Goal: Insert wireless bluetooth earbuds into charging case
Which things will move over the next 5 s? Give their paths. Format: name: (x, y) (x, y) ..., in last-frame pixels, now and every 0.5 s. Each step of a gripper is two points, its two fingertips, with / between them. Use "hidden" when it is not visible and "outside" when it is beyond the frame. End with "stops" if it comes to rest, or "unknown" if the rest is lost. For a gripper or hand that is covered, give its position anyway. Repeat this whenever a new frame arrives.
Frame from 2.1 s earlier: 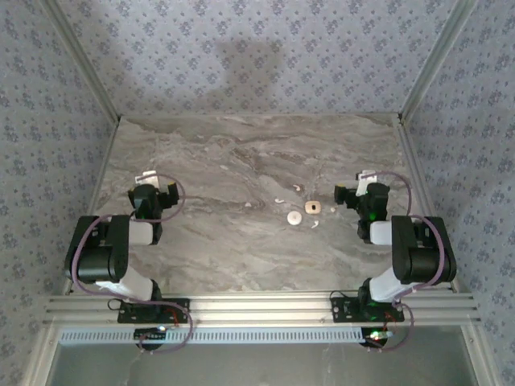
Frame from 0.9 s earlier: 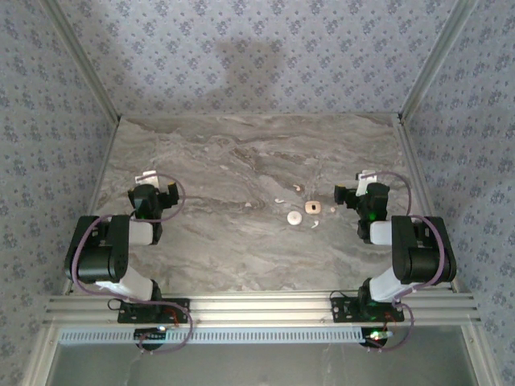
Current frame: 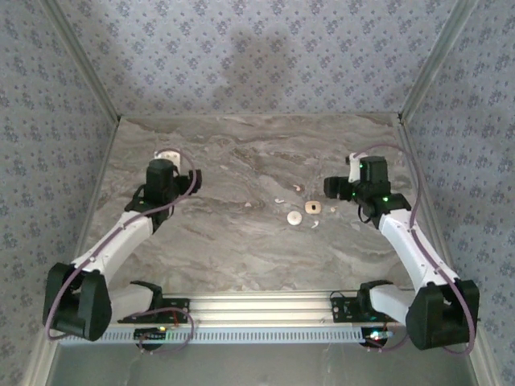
white round charging case: (295, 218) (295, 218) (295, 218) (295, 218) (295, 218) hidden hidden hidden hidden hidden (258, 219)
robot's left gripper: (170, 171)/(195, 171) (178, 210)/(201, 207) (179, 213)/(202, 209) (179, 213)/(202, 209) (180, 213)/(202, 209) (194, 209)/(213, 208) (231, 200)/(243, 203) (245, 209)/(255, 212) (253, 207)/(260, 210) (257, 209)/(260, 210) (256, 217)/(258, 220)
robot's right gripper: (327, 183)/(352, 182) (298, 213)/(315, 208) (289, 219)/(306, 212) (286, 223)/(303, 215) (287, 224)/(300, 218) (283, 216)/(294, 209) (260, 222)/(267, 210) (257, 214)/(265, 202) (255, 218)/(262, 205) (255, 218)/(262, 206) (270, 230)/(280, 206)

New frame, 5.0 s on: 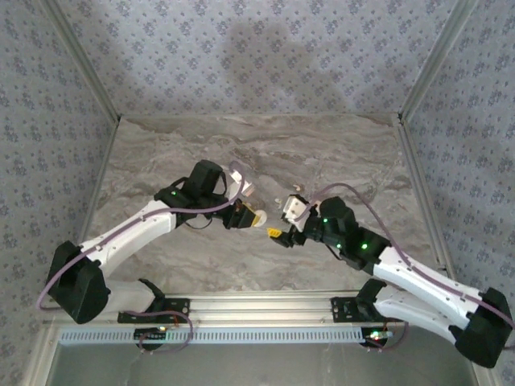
white round charging case: (258, 218) (258, 229) (259, 232) (261, 229) (263, 227) (262, 226) (261, 229) (258, 230) stops
robot's left gripper: (256, 216)/(258, 219) (256, 227)/(257, 230) (257, 230)/(257, 234) (256, 229)/(257, 233) (253, 220)/(256, 235) (257, 219)/(258, 236) (258, 226)/(258, 233) (254, 226)/(255, 231) (249, 229)/(250, 234) (249, 230)/(250, 234) (249, 224)/(251, 238)
robot's right gripper: (268, 230)/(279, 206) (273, 235)/(274, 217) (264, 234)/(262, 222) (262, 237)/(261, 232) (268, 235)/(267, 230) (264, 234)/(264, 229) (264, 236)/(263, 230) (268, 237)/(267, 220) (265, 239)/(264, 221) (256, 240)/(254, 225) (256, 233)/(256, 228)

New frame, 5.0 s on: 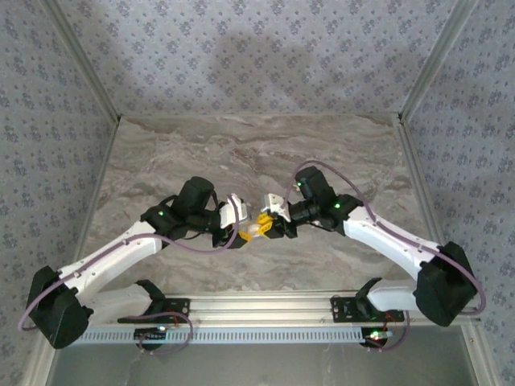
white round charging case: (255, 230) (260, 228) (258, 228) (258, 227) (259, 224) (257, 222) (254, 221) (251, 221) (250, 221) stops
robot's left gripper: (249, 223)/(251, 238) (252, 221)/(254, 237) (256, 225)/(257, 236) (256, 228)/(257, 234) (256, 227)/(256, 232) (255, 231)/(256, 236) (250, 225)/(252, 230) (249, 223)/(251, 227) stops
robot's right gripper: (257, 232)/(256, 227) (263, 230)/(262, 225) (261, 232)/(260, 227) (261, 231)/(259, 218) (263, 217)/(263, 203) (273, 207)/(278, 192) (285, 203)/(294, 196) (313, 211)/(323, 213) (313, 223)/(322, 225) (307, 215)/(315, 217) (311, 219)/(319, 221)

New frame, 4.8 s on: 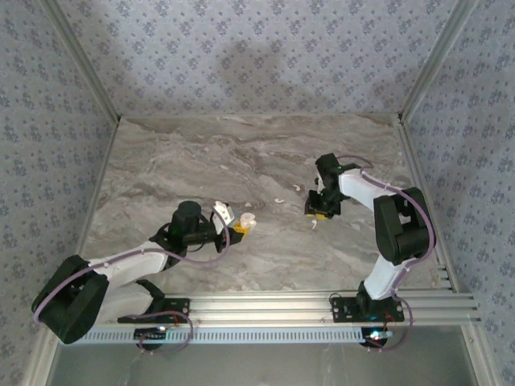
white round charging case: (248, 222) (247, 222) (245, 222) (245, 222) (244, 222) (247, 223) (260, 221) (266, 218) (269, 213) stops
white earbud: (315, 224) (314, 224) (312, 223) (311, 222) (312, 222) (313, 221) hidden hidden (278, 203) (273, 206) (272, 206)
robot's left gripper: (246, 225)/(248, 229) (245, 225)/(247, 229) (244, 225)/(246, 229) (244, 225)/(246, 229) (243, 225)/(244, 229) (245, 230)/(247, 234) (257, 227)/(259, 231) (266, 219)/(268, 224) (268, 215)/(270, 219) stops
robot's right gripper: (307, 215)/(316, 217) (310, 220)/(318, 221) (306, 219)/(314, 220) (306, 219)/(313, 219) (307, 221)/(313, 221) (307, 217)/(312, 218) (297, 206)/(302, 207) (286, 203)/(291, 203) (276, 205)/(281, 204) (271, 208)/(276, 207) (270, 207)/(274, 206)

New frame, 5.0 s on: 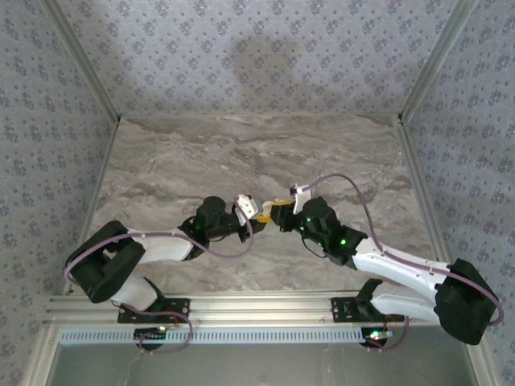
robot's right gripper: (270, 207)/(274, 206) (268, 208)/(272, 207) (269, 207)/(274, 205) (270, 204)/(274, 202) (268, 202)/(273, 200) (268, 202)/(272, 200) (264, 206)/(271, 202) (261, 209)/(272, 203) (262, 206)/(274, 199) (273, 201)/(281, 195) (284, 218)/(288, 210)

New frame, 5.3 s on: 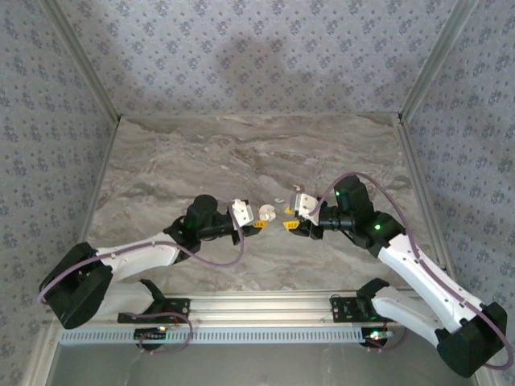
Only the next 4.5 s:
robot's right gripper: (283, 225)/(285, 214) (273, 228)/(273, 219) (267, 227)/(267, 218) (267, 225)/(266, 216) (266, 220)/(266, 213) (263, 219)/(264, 212) (264, 222)/(268, 210) (264, 217)/(270, 207) (265, 219)/(277, 204) (263, 216)/(276, 202)

